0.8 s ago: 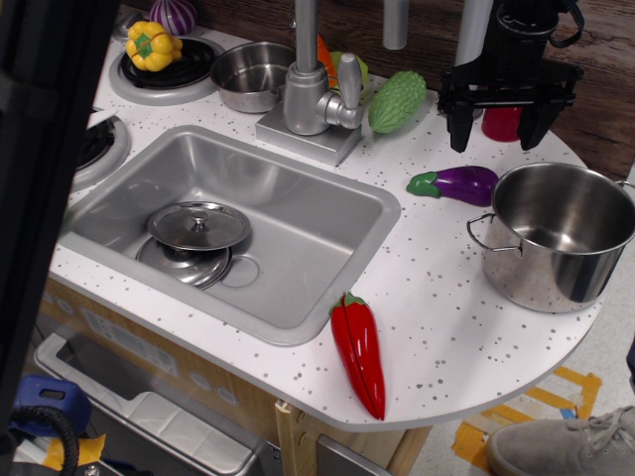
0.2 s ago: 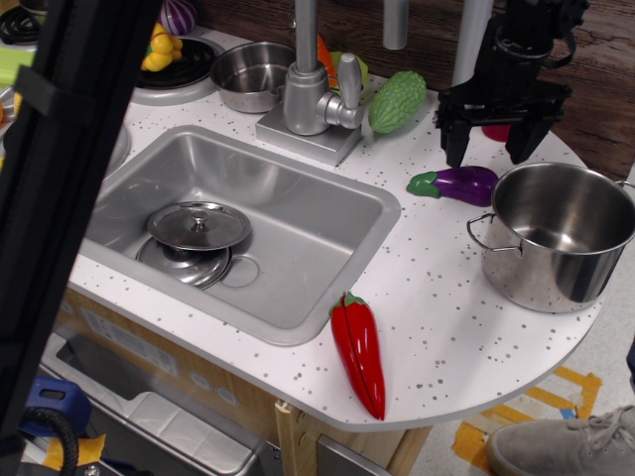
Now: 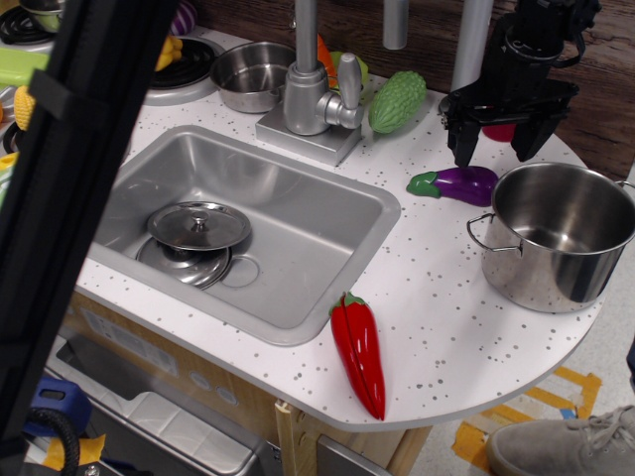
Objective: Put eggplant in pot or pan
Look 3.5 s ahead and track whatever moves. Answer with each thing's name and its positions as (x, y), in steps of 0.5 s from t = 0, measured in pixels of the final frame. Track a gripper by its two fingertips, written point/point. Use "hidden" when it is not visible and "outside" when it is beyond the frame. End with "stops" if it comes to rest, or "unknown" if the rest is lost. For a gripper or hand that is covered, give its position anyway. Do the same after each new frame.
purple toy eggplant: (457, 185) (457, 185) (457, 185) (457, 185) (458, 183) (454, 168) (481, 130) (507, 120)
black robot gripper: (462, 166)/(523, 161) (474, 165)/(528, 149) (470, 160)/(516, 138) (463, 194)/(502, 166) (462, 207)/(483, 186) (458, 191)/(479, 170) (485, 154)/(506, 135) (514, 147)/(532, 126)

